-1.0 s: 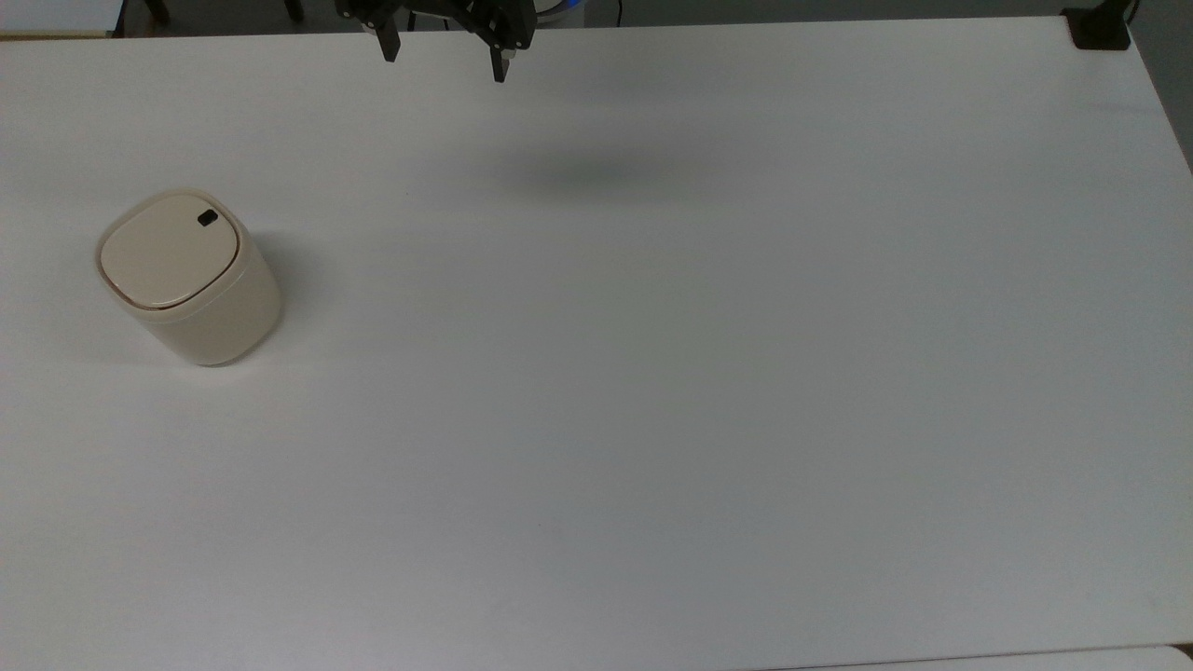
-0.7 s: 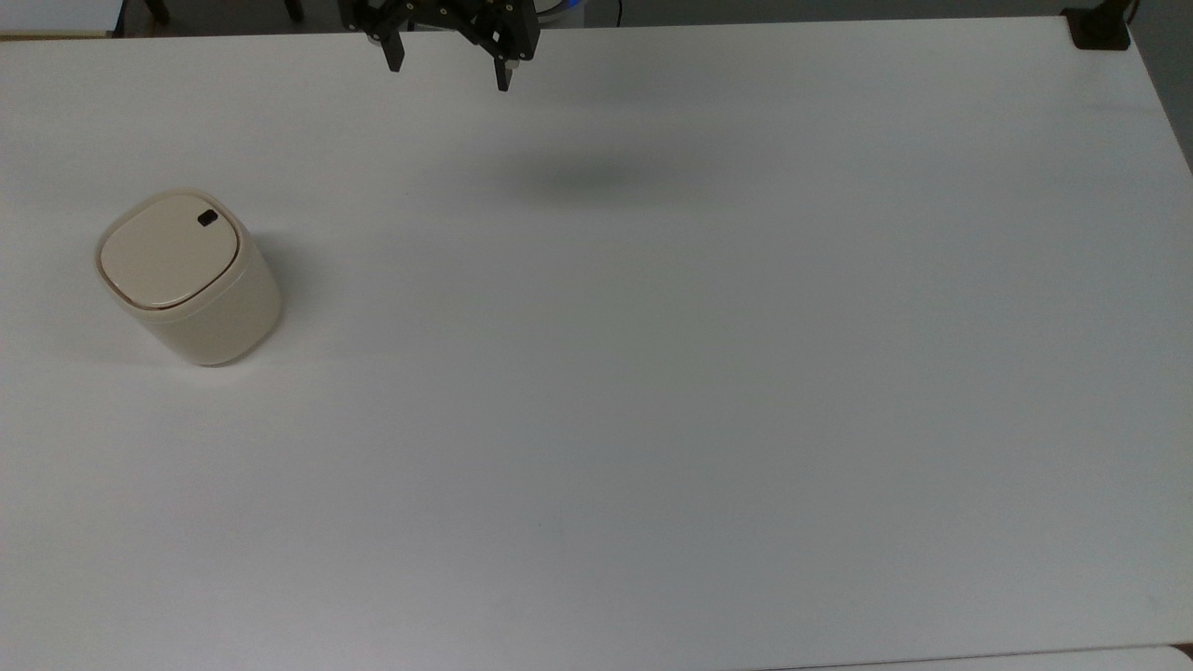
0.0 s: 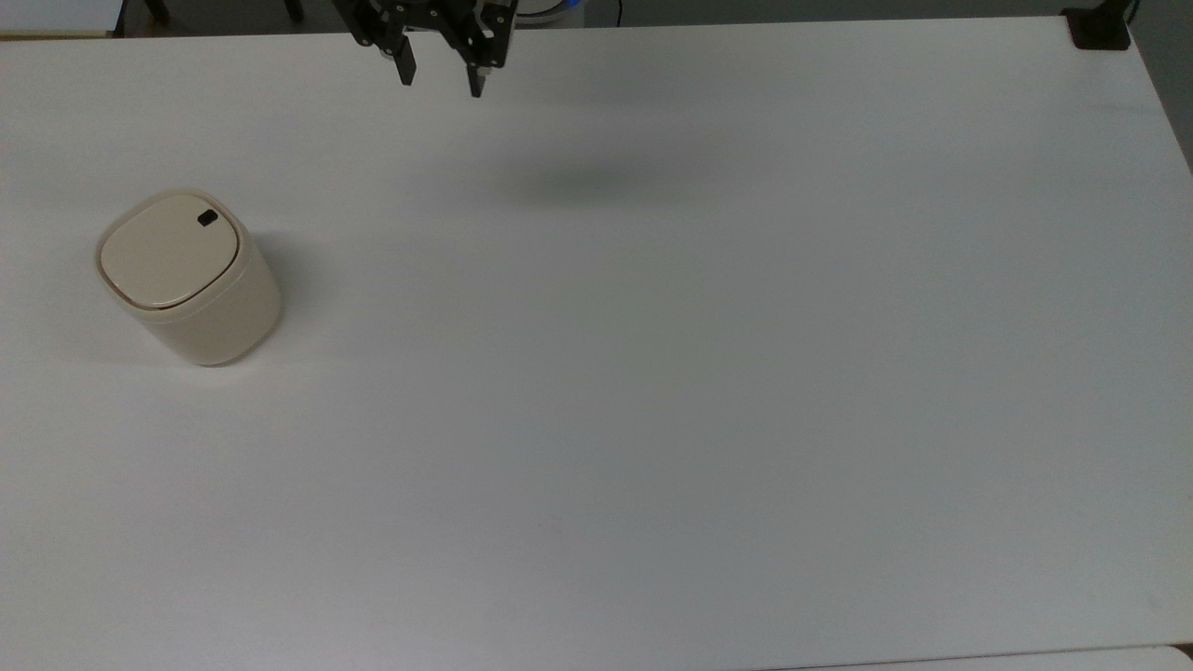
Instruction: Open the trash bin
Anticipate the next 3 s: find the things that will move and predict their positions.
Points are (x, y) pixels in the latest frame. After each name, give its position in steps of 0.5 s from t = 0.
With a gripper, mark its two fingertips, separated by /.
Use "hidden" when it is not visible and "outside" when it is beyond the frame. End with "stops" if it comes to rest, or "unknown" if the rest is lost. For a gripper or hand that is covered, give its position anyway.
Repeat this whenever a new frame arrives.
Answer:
cream trash bin lid: (170, 252) (170, 252) (170, 252) (170, 252) (171, 251) (156, 243) (116, 247)
gripper: (412, 84)/(478, 97) (294, 148)/(295, 149) (164, 167)/(165, 168) (188, 225)/(188, 225) (194, 226)/(195, 226) (200, 181)/(211, 189) (403, 84)/(487, 95)

